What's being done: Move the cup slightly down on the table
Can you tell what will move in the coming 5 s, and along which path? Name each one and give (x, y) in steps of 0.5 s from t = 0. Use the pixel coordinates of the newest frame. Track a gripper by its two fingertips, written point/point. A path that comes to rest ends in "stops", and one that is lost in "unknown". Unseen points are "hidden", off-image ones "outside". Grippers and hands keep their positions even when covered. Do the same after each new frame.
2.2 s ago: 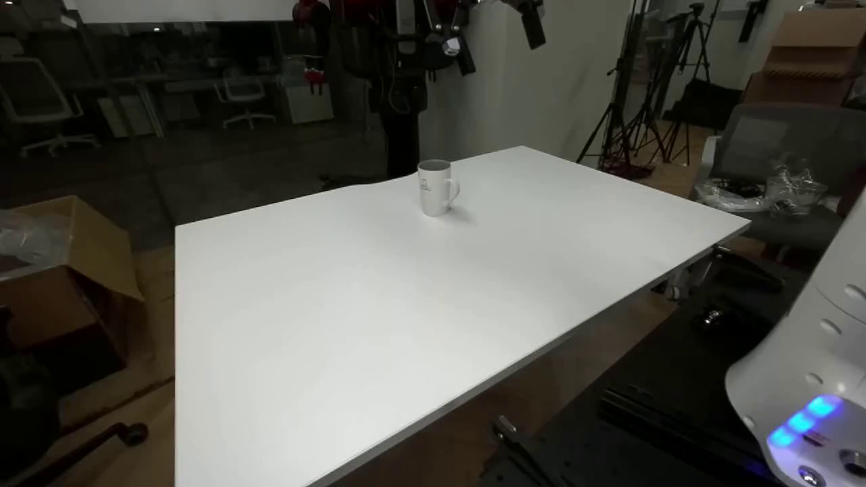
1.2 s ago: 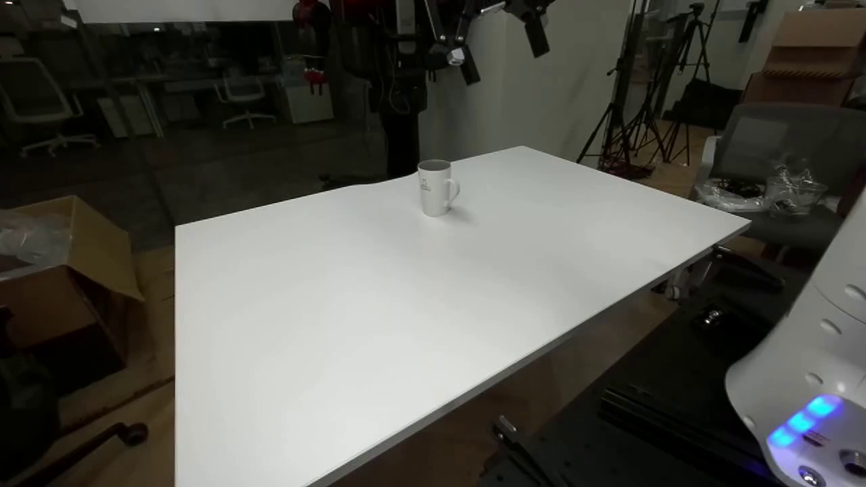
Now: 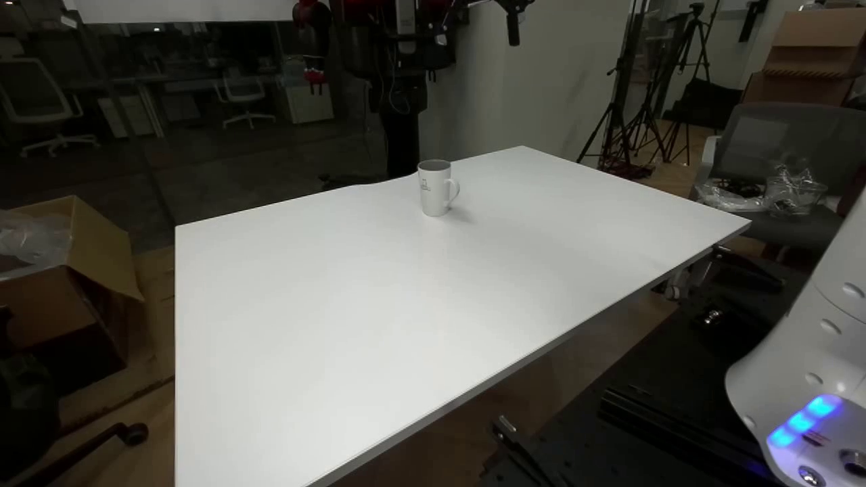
gripper: (509, 44)/(452, 60) (506, 37)/(452, 48) (505, 25)/(462, 34) (502, 41)/(468, 44) (515, 68)/(491, 71) (505, 72)/(475, 77) (501, 79)/(471, 84) (507, 106)/(478, 111) (506, 110)/(477, 115) (485, 125)/(460, 136) (473, 128)/(449, 140)

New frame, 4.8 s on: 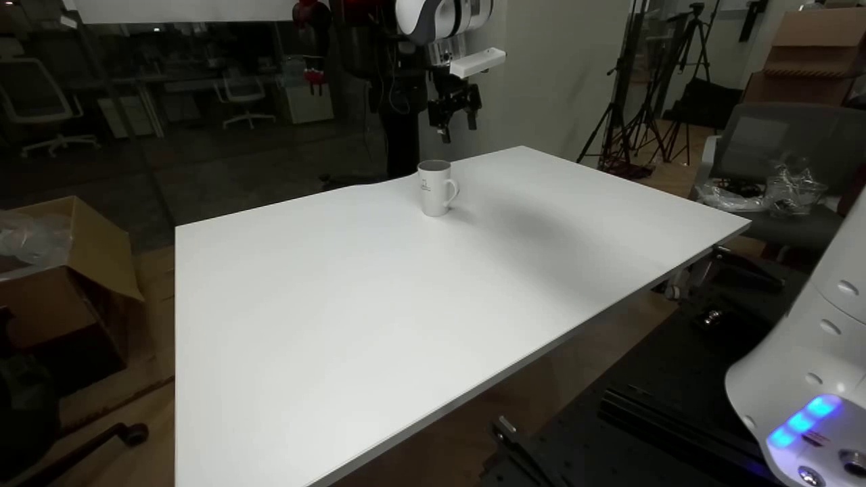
gripper: (472, 129)/(448, 142) (466, 133)/(442, 143) (457, 147)/(434, 155) (469, 154)/(446, 161) (469, 160)/(448, 166) (468, 167)/(459, 170) (465, 169)/(462, 170) (462, 168)/(460, 169) (460, 169)/(458, 170) stops

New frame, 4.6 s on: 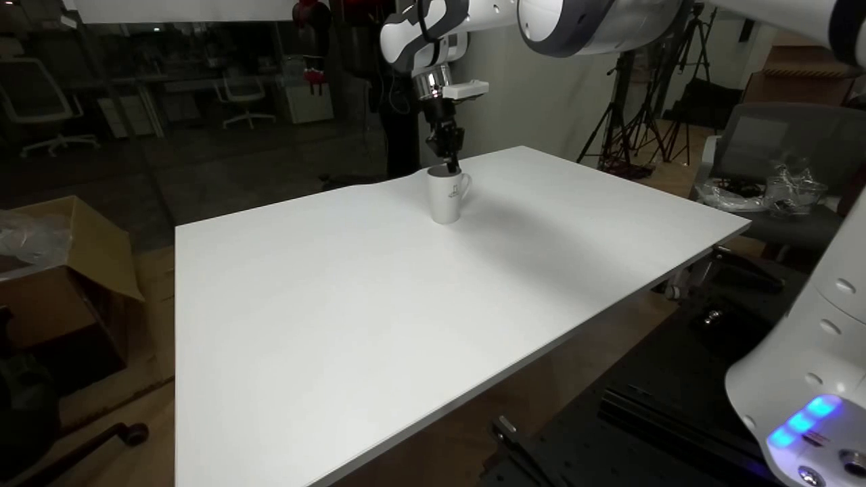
white mug: (445, 193) (445, 195) (446, 201) (446, 209) (454, 220) (468, 228) (482, 235) (486, 235) (489, 234) (481, 234) (477, 233)
gripper: (456, 170)/(454, 171) (455, 171)/(454, 172) (453, 174)/(452, 174) (453, 182)/(452, 182) (463, 193)/(462, 194) (471, 196)/(469, 197) (495, 206)/(493, 208) (504, 207)/(502, 208) (511, 219)/(502, 222) (508, 221)/(489, 229) (501, 209)/(479, 218)

